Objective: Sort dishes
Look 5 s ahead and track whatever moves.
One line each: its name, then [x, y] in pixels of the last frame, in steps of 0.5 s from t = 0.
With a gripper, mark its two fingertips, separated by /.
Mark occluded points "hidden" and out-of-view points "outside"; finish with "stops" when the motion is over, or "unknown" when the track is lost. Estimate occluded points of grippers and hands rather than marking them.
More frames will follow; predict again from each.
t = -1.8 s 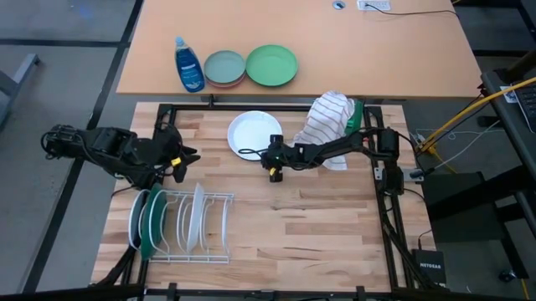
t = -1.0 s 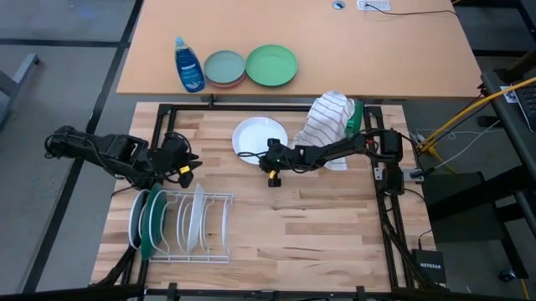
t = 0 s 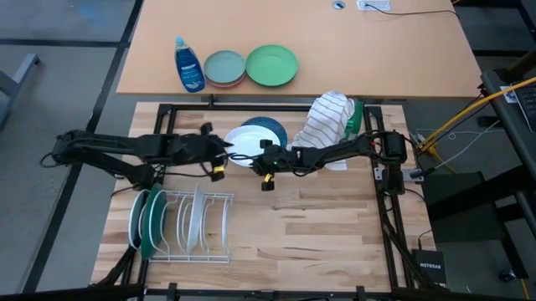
robot's left gripper: [234, 147]/[235, 154] [244, 159]/[244, 165] [240, 164]/[239, 170] [242, 164]/[241, 170] [242, 163]/[241, 164] [242, 164]/[242, 164] [244, 162]/[244, 162] [246, 160]/[246, 160] [251, 155]/[251, 155] stops
robot's right gripper: [250, 168]/[250, 166] [250, 167]/[250, 166] [249, 168]/[249, 166] [249, 169]/[249, 167] [247, 169]/[247, 167] [250, 167]/[250, 165] [252, 162]/[254, 155] [260, 157]/[264, 151] [270, 150]/[276, 149] [283, 145]/[290, 148] [280, 142]/[286, 145]

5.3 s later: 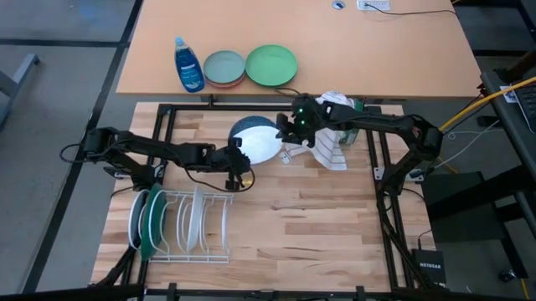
white plate: [255, 145] [247, 135] [231, 125] [236, 134] [241, 143] [242, 148] [243, 148] stops
robot's left gripper: [250, 163]/[250, 163] [239, 155]/[239, 155] [218, 144]/[218, 144] [216, 148]/[216, 148] [230, 160]/[230, 160] [235, 166]/[235, 166] [237, 168]/[237, 168] [242, 171]/[242, 171] [242, 169]/[242, 169] [242, 168]/[242, 172] [232, 168]/[232, 176]
robot's right gripper: [276, 138]/[282, 141] [275, 117]/[279, 121] [275, 114]/[279, 119] [273, 119]/[277, 124] [267, 131]/[271, 135] [270, 142]/[275, 146] [271, 144]/[276, 148] [268, 149]/[274, 152] [265, 138]/[267, 139] [262, 134]/[263, 135] [261, 133]/[263, 133]

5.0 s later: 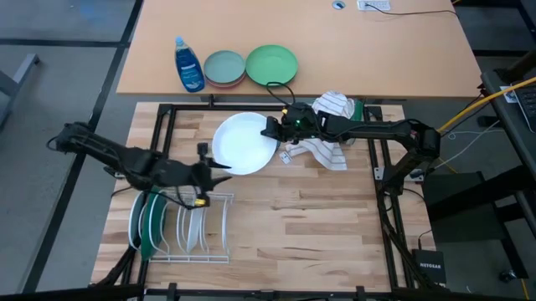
white plate: [245, 144] [244, 145] [240, 152] [236, 150] [232, 149] [229, 157] stops
robot's left gripper: [232, 168]/[232, 176] [211, 187]/[208, 194] [204, 197]/[203, 201] [191, 190]/[191, 190] [192, 184]/[189, 191] [214, 182]/[213, 194] [224, 178]/[223, 189] [225, 178]/[225, 179] stops
robot's right gripper: [261, 133]/[263, 133] [260, 133]/[262, 133] [257, 139]/[259, 140] [250, 147]/[252, 148] [254, 137]/[256, 139] [250, 146]/[252, 147] [245, 146]/[248, 148] [245, 145]/[247, 146] [244, 142]/[247, 144] [247, 144]/[251, 146] [246, 151]/[250, 153]

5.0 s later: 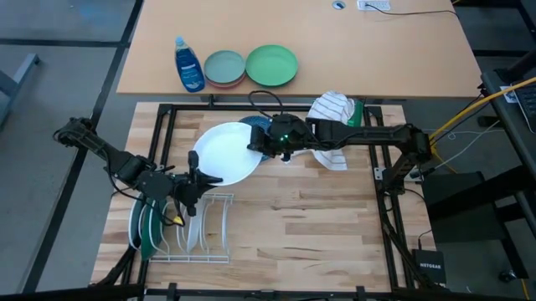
white plate: [227, 154] [227, 152] [228, 150] [220, 144] [210, 137] [200, 137] [191, 143] [186, 151] [182, 156] [180, 156] [178, 160]
robot's left gripper: [223, 178]/[223, 179] [223, 179]/[223, 179] [223, 177]/[223, 177] [223, 176]/[223, 176] [216, 165]/[216, 165] [193, 135]/[193, 135] [184, 134]/[184, 134] [180, 134]/[180, 134] [177, 137]/[177, 137] stops
robot's right gripper: [246, 151]/[250, 153] [247, 154]/[250, 155] [245, 158]/[252, 159] [247, 147]/[253, 148] [250, 142]/[255, 140] [252, 143]/[257, 138] [254, 146]/[255, 136] [256, 175]/[253, 164] [242, 188]/[237, 178] [232, 199]/[226, 189] [225, 205]/[219, 196]

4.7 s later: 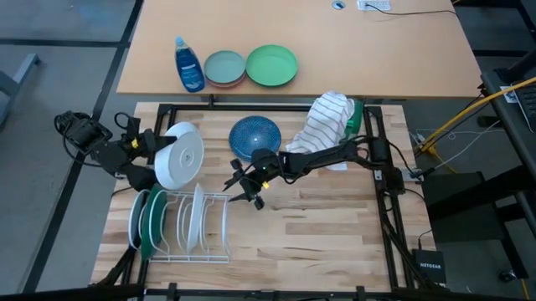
white plate: [179, 156] [178, 162] [176, 170] [175, 182] [174, 194] [173, 204] [174, 207] stops
robot's left gripper: [176, 138]/[176, 138] [177, 141]/[177, 141] [177, 150]/[177, 150] [173, 165]/[173, 165] [174, 174]/[174, 174] [179, 187]/[179, 187] [180, 191]/[182, 191] [181, 193]/[186, 193] [175, 195]/[180, 195] [174, 188]/[178, 188] [177, 160]/[179, 160]
robot's right gripper: [229, 201]/[224, 191] [224, 203]/[219, 195] [222, 196]/[221, 195] [222, 193]/[221, 192] [222, 193]/[221, 192] [222, 192]/[221, 191] [222, 193]/[221, 192] [226, 196]/[224, 191] [231, 198]/[230, 193] [237, 199]/[235, 194] [248, 179]/[247, 173]

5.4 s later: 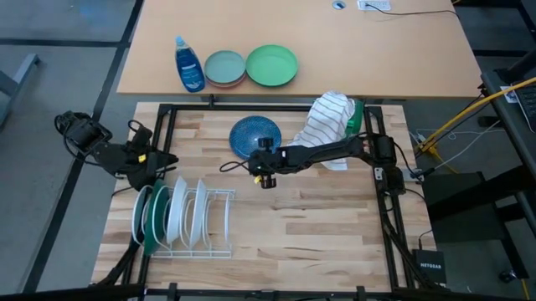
blue patterned plate: [255, 139] [255, 139] [255, 139] [255, 139] [254, 133] [256, 131] [255, 139] [251, 149] [246, 157] [242, 164] [243, 166]
robot's right gripper: [257, 163]/[257, 158] [258, 165]/[258, 159] [261, 168]/[261, 157] [261, 162]/[260, 152] [261, 153]/[261, 145] [259, 154]/[259, 152] [256, 163]/[256, 163] [254, 181]/[254, 180] [244, 182]/[244, 182] [243, 183]/[243, 182] [245, 190]/[245, 190]

